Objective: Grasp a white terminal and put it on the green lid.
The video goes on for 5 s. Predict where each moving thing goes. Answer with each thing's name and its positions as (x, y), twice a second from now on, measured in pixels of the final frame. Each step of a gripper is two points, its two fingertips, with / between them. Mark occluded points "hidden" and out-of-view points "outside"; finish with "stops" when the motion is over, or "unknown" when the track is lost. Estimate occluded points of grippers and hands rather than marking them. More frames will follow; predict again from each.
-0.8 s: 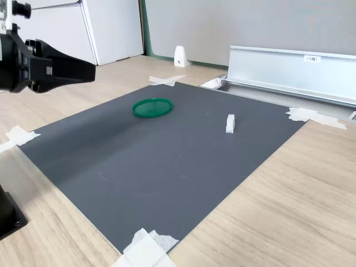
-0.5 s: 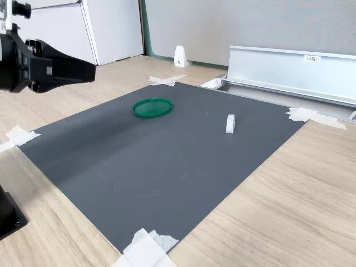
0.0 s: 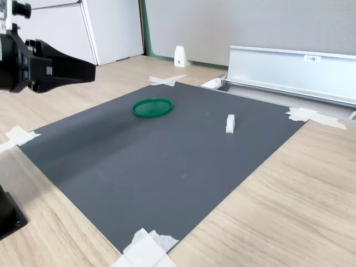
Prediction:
gripper: (90, 73)/(90, 73) (90, 73)/(90, 73) (90, 72)/(90, 72) (87, 77)/(87, 77) (83, 21)/(83, 21) (111, 48)/(111, 48) (137, 80)/(142, 80) (159, 82)/(200, 84) (201, 95)/(246, 96) (208, 121)/(248, 125) (225, 122)/(232, 123)

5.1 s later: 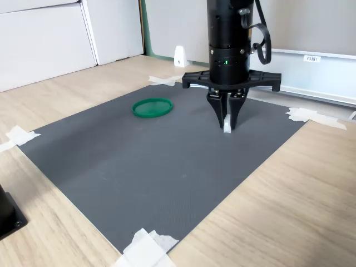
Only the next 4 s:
white terminal block: (228, 123) (186, 100) (144, 76) (152, 95) (154, 102) stops
gripper: (226, 123)/(232, 123) (186, 82)/(190, 83) (146, 81)/(150, 81) (154, 102)/(158, 102) (138, 101)/(160, 103) (137, 40)/(168, 36) outside (94, 0)/(95, 0) (94, 66)/(94, 66)

